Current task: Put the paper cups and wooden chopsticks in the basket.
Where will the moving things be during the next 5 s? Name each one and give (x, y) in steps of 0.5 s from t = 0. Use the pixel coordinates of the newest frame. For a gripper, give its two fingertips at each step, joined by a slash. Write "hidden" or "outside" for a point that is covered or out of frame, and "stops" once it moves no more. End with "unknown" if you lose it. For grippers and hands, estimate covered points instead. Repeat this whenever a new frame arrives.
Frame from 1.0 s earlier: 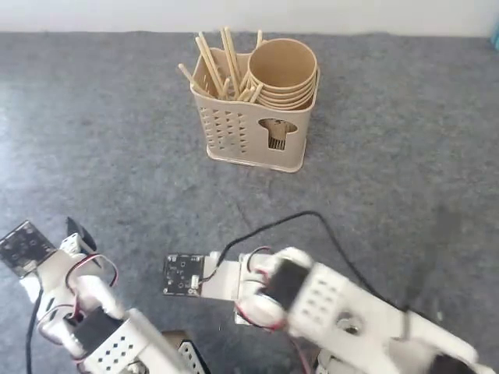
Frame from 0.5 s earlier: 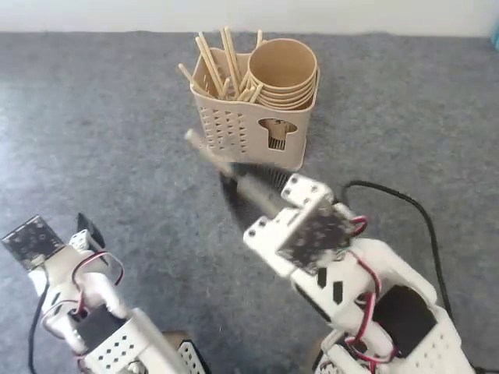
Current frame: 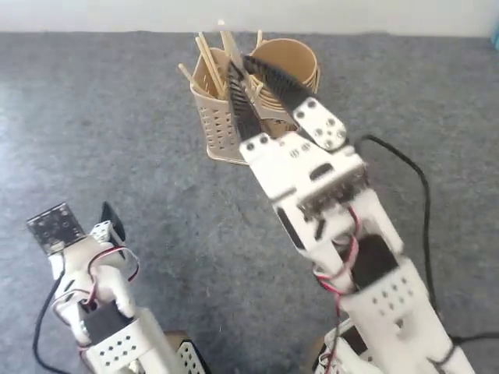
wooden chopstick: (241, 69) hidden hidden hidden (236, 79) stops
left gripper: (76, 226)/(104, 202) (87, 222)/(95, 215) (94, 222)/(101, 216) (109, 223)/(116, 218) (133, 225)/(140, 222) (138, 231)/(144, 229) (144, 238)/(151, 236) stops
right gripper: (231, 62)/(244, 57) (203, 12)/(217, 10) (209, 0)/(229, 0) (267, 43)/(283, 42) (347, 114)/(356, 111) (360, 191)/(367, 187) (354, 240)/(361, 237) (353, 254)/(360, 251) (353, 260)/(360, 257) stops

